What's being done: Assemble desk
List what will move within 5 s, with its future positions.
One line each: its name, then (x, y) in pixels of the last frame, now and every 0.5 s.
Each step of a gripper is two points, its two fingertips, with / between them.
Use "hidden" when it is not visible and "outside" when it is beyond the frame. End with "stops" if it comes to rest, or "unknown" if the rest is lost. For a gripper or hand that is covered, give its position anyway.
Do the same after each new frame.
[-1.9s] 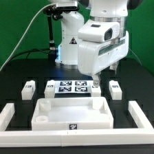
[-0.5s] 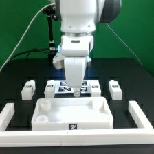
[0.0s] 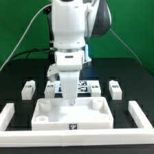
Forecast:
white square tabletop: (72, 114) (72, 114) (71, 115) (70, 115) (95, 116) (98, 118) (96, 117) stops
gripper: (71, 105)/(72, 95) (68, 108)/(69, 101) (68, 105)/(69, 104) (68, 105)/(69, 104) (86, 106)/(86, 105) (91, 108)/(91, 106) (91, 112)/(90, 103) (91, 113)/(89, 102) (94, 102)/(97, 92) (105, 93)/(118, 86) (106, 91)/(125, 86)

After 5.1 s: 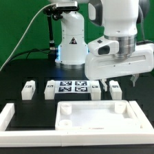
white table leg with tags: (115, 90) (115, 90) (115, 90) (115, 90) (115, 90) (116, 90) (118, 90) (118, 87) (119, 73) (126, 57) (131, 59)
gripper: (108, 90)/(128, 86) (111, 88)/(131, 86) (114, 85)/(134, 85) (112, 86)/(131, 86) (109, 90)/(129, 89) (112, 92)/(126, 91) (115, 92)/(123, 91) (115, 86)/(124, 85) (115, 69)/(124, 68) (121, 58)/(132, 56) (124, 60)/(135, 58)

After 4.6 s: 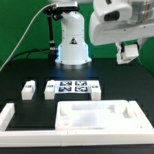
white table leg with tags: (128, 54) (132, 60) (135, 68) (133, 83) (133, 94) (134, 98) (133, 99) (132, 98) (131, 102) (132, 103) (133, 103)
gripper: (123, 52)/(134, 51) (124, 61)/(135, 59) (129, 53)/(141, 51) (127, 69)/(139, 67) (126, 81)/(137, 79) (127, 86)/(138, 84) (126, 86)/(138, 84) (125, 85)/(136, 83) (125, 91)/(137, 89) (123, 92)/(141, 88) (119, 92)/(145, 88)

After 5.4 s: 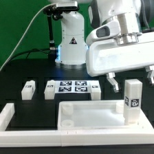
gripper: (122, 91)/(147, 86) (122, 93)/(148, 88) (120, 94)/(145, 88) (126, 93)/(143, 89) (126, 92)/(139, 91) (129, 90)/(137, 93) (127, 92)/(140, 94) (125, 93)/(152, 92) (126, 95)/(150, 89) (129, 93)/(142, 92) (131, 92)/(141, 94)

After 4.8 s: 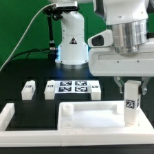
gripper: (128, 93)/(140, 93) (132, 91)/(143, 95) (123, 92)/(149, 92) (120, 96)/(147, 90) (130, 100)/(144, 95) (128, 99)/(141, 97) (124, 97)/(135, 99) (125, 96)/(133, 100) (126, 93)/(136, 100) (122, 93)/(149, 96) (123, 96)/(147, 94)

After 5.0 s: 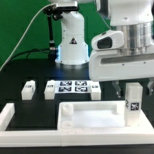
white square tabletop: (99, 118) (99, 118) (99, 118) (98, 117) (94, 112) (93, 113) (93, 115) stops
white table leg with tags: (133, 105) (132, 105) (133, 105) (134, 105) (131, 106) (128, 105) (125, 104) (125, 104) (126, 103) stops
gripper: (123, 96)/(147, 94) (127, 95)/(140, 96) (132, 93)/(138, 97) (135, 93)/(137, 98) (135, 94)/(133, 99) (137, 92)/(133, 102) (142, 71)/(140, 78) (141, 72)/(141, 78) (133, 77)/(140, 82) (131, 80)/(146, 83) (121, 81)/(139, 82)

